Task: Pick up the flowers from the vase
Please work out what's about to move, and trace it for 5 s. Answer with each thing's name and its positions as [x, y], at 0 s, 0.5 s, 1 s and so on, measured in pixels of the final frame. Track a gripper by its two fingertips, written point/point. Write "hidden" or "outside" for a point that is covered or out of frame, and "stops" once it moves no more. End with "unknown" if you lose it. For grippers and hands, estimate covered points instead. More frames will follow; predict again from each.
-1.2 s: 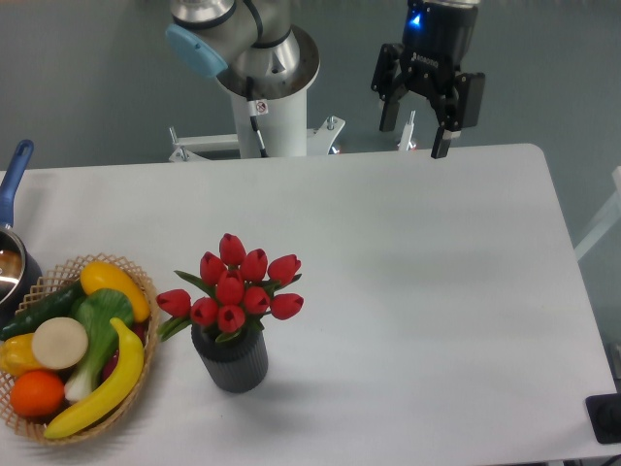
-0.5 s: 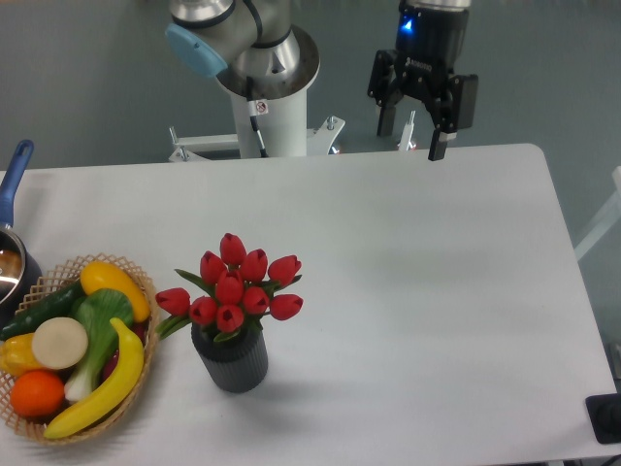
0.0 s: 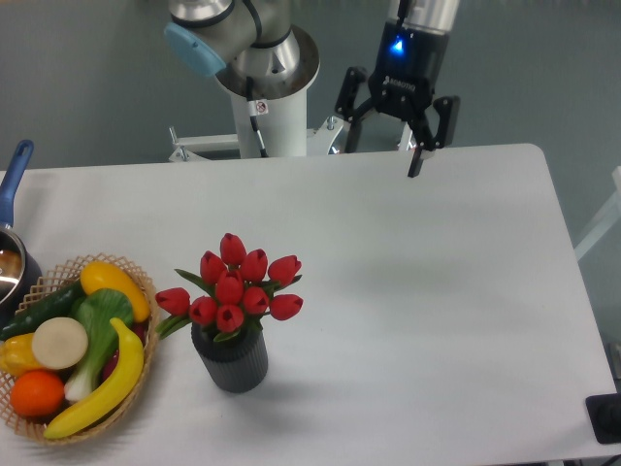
gripper: [409, 173]/[352, 151] [375, 204]/[317, 175] [346, 246]/[293, 212] [336, 265]/[285, 230] [327, 285]/[278, 249] [307, 294]/[262, 256] [286, 306]/[244, 265] [279, 315]/[237, 273] [265, 326]/[225, 282] [260, 331]/[221, 286] [252, 335]/[213, 288]

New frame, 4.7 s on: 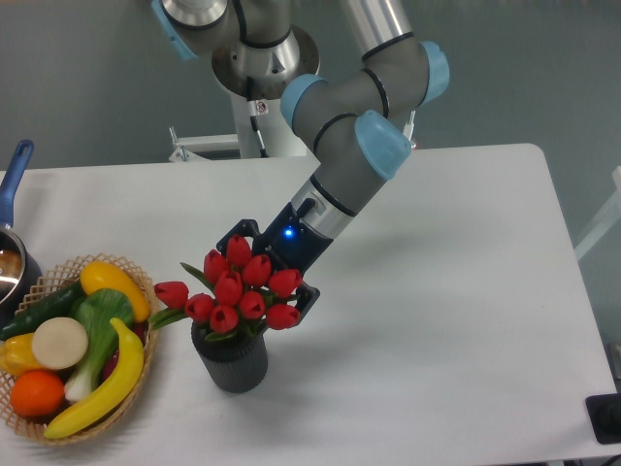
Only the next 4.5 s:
red tulip bouquet: [231, 300] [231, 301] [228, 301] [226, 299] [224, 295] [222, 291] [225, 282] [236, 266] [258, 243] [280, 219]
gripper: [256, 331]/[217, 286] [252, 336]/[213, 289] [246, 336]/[214, 297] [239, 332]/[215, 303] [236, 329]/[217, 306] [233, 326]/[214, 303] [233, 319]/[211, 296] [239, 306]/[214, 282] [262, 285]/[235, 261] [283, 264]/[254, 240]

